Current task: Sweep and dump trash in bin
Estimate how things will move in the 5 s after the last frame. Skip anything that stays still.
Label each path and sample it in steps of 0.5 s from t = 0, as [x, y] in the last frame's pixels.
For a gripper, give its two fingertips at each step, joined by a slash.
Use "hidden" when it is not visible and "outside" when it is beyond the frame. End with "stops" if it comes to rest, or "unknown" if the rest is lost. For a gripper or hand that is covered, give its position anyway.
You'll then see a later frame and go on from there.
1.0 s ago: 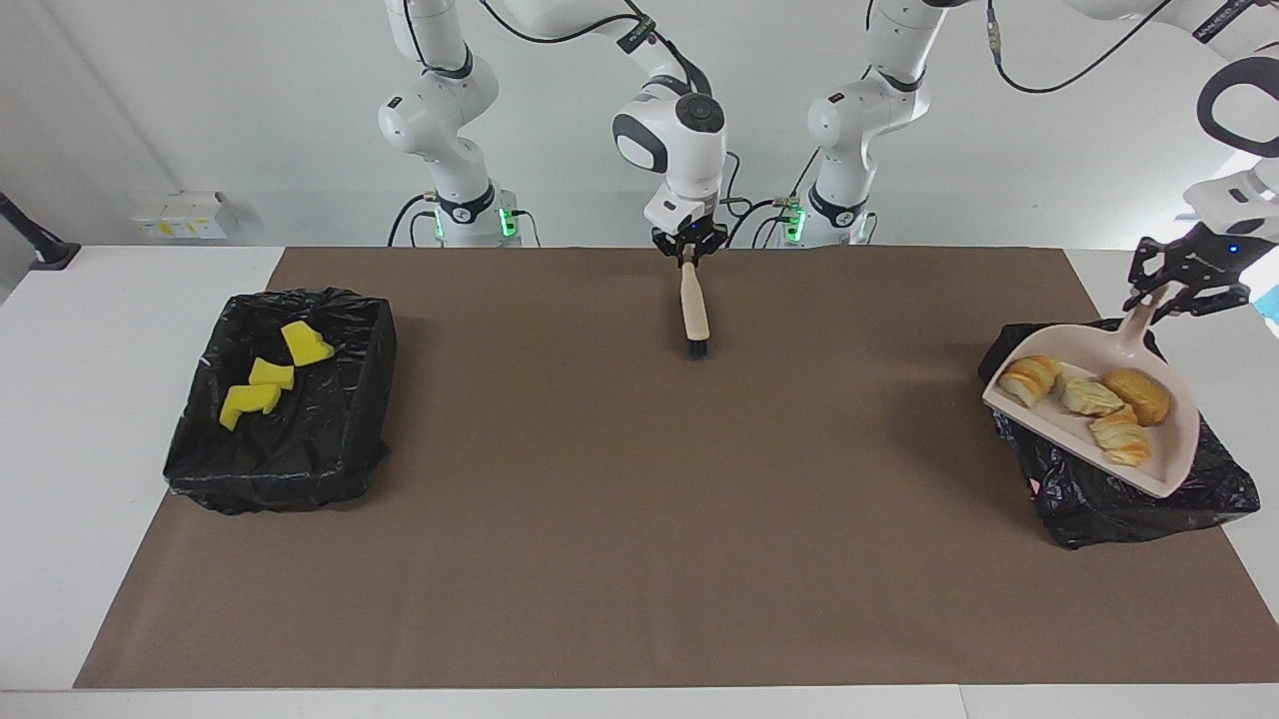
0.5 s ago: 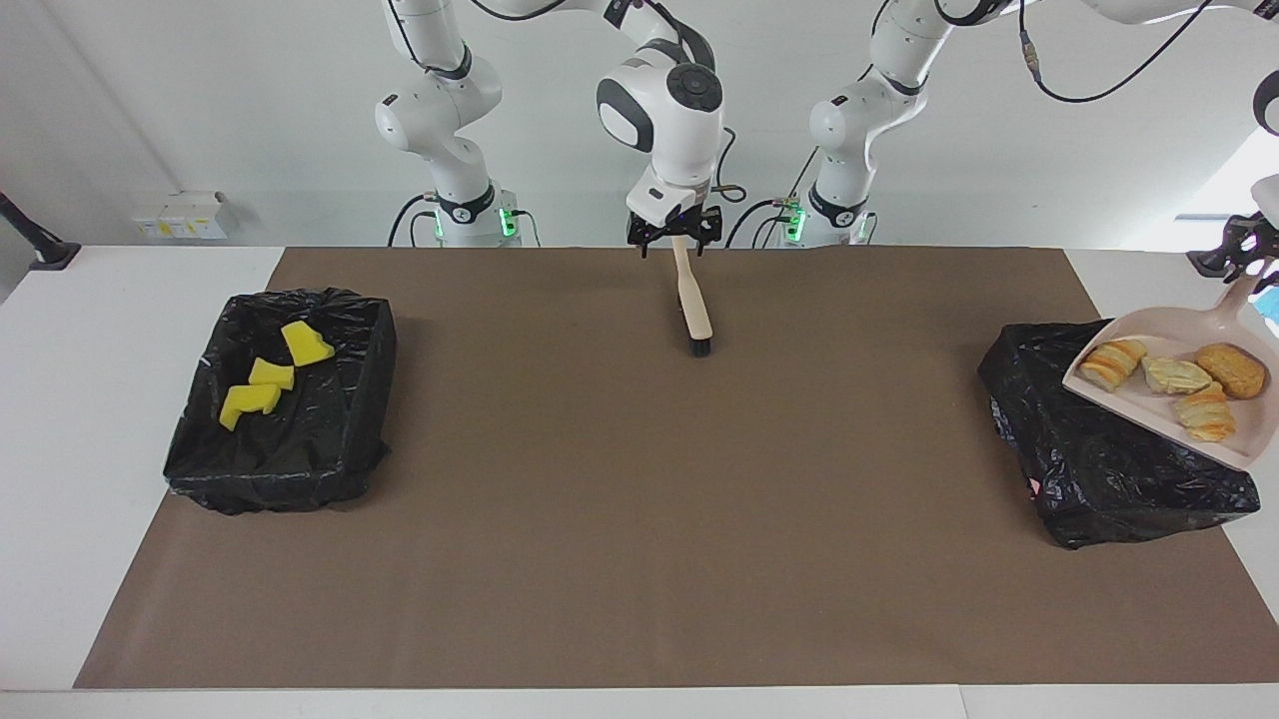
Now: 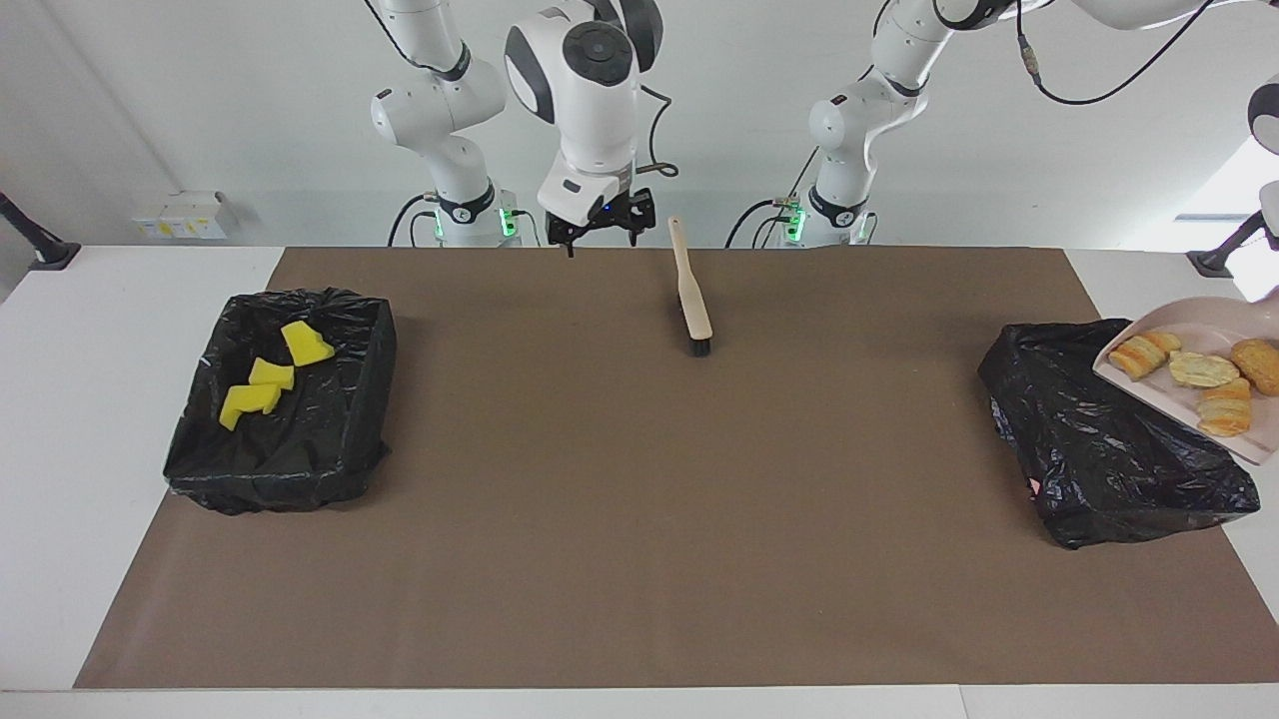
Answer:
beige dustpan: [1205, 372] [1208, 367] [1216, 367] [1162, 392] [1063, 408] [814, 434] [732, 443] [697, 448] stops
striped croissant: [1141, 354] [1087, 369] [1097, 377] hidden hidden [1097, 377] stops
pale bread piece: [1201, 367] [1080, 409] [1101, 453] stops
brown bread roll: [1259, 364] [1126, 400] [1129, 403] hidden hidden [1129, 403] stops
striped croissant: [1225, 407] [1111, 430] [1061, 409] hidden hidden [1061, 409] stops
robot's left gripper: outside outside outside [1251, 279]/outside [989, 291]/[1014, 296] [755, 339]/[775, 340] [684, 362]/[702, 362] [688, 365]/[716, 366] [772, 341]/[830, 346] [892, 291]/[955, 302] [971, 241]/[1041, 247]
robot's right gripper: [565, 254]/[622, 243] [422, 282]/[487, 264] [299, 292]/[370, 285] [282, 273]/[354, 274] stops

